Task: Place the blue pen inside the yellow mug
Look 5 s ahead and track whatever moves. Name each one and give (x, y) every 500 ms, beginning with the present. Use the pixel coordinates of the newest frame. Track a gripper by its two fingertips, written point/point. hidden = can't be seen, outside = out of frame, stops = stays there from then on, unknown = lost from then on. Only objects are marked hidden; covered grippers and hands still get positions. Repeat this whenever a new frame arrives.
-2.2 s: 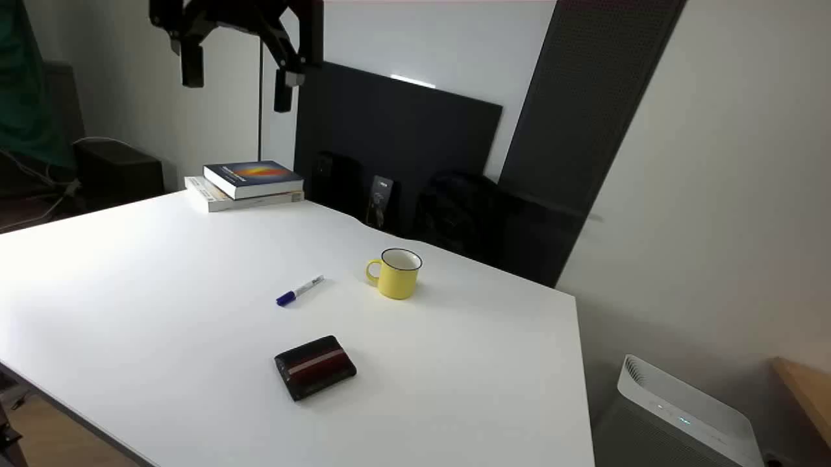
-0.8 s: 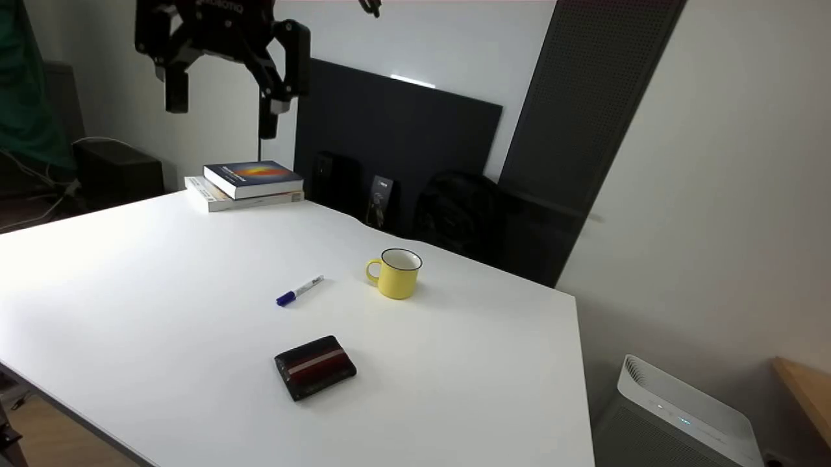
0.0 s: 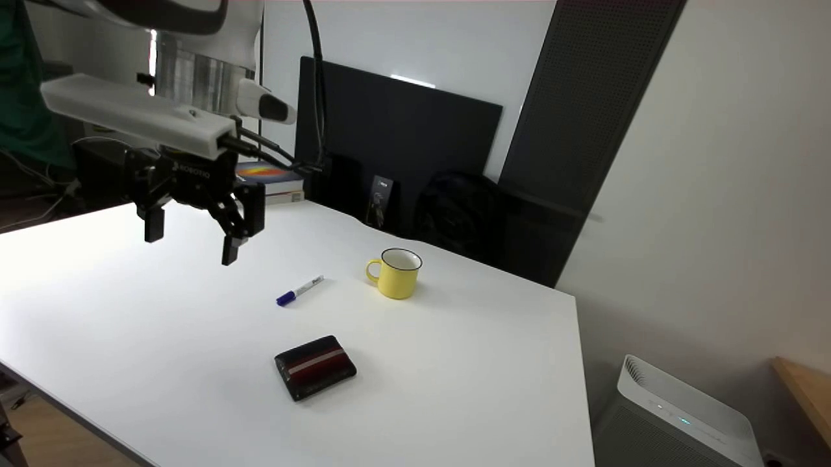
black two-finger gripper: (153, 240)/(227, 263) (192, 285)/(250, 305) (216, 286)/(266, 303) (239, 284)/(281, 298) (259, 284)/(296, 296) (271, 299)/(307, 313) (276, 299)/(310, 314) (276, 296)/(309, 312) (276, 293)/(307, 311) (275, 289)/(305, 310) (277, 295)/(299, 310)

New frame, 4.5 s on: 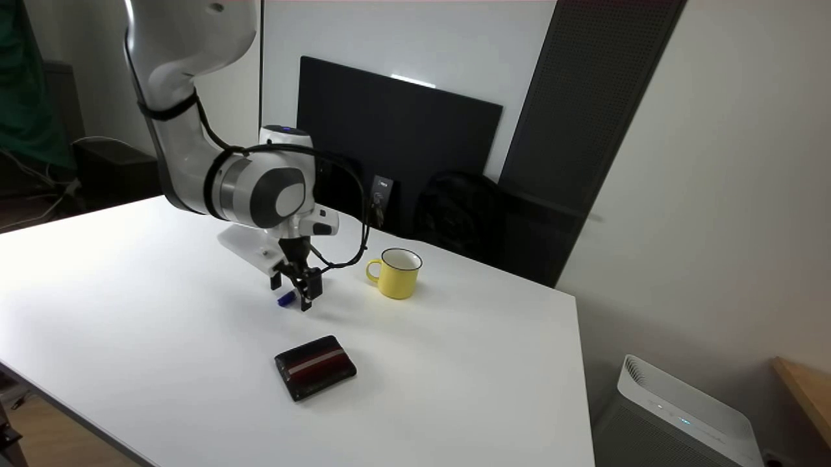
white marker pen with blue cap: (300, 291) (299, 293) (299, 295) (301, 291) (308, 282) (321, 277) (336, 273) (356, 259) (379, 253) (393, 256) (393, 256)
black two-finger gripper: (275, 289)/(305, 310) (277, 296)/(298, 309) (280, 302)/(291, 309) (282, 299)/(290, 303) (288, 289)/(297, 293) (302, 283)/(311, 287) (320, 277)/(329, 281) (341, 262)/(350, 266) (365, 256)/(374, 259) (380, 259)/(388, 262) (380, 259)/(388, 262)

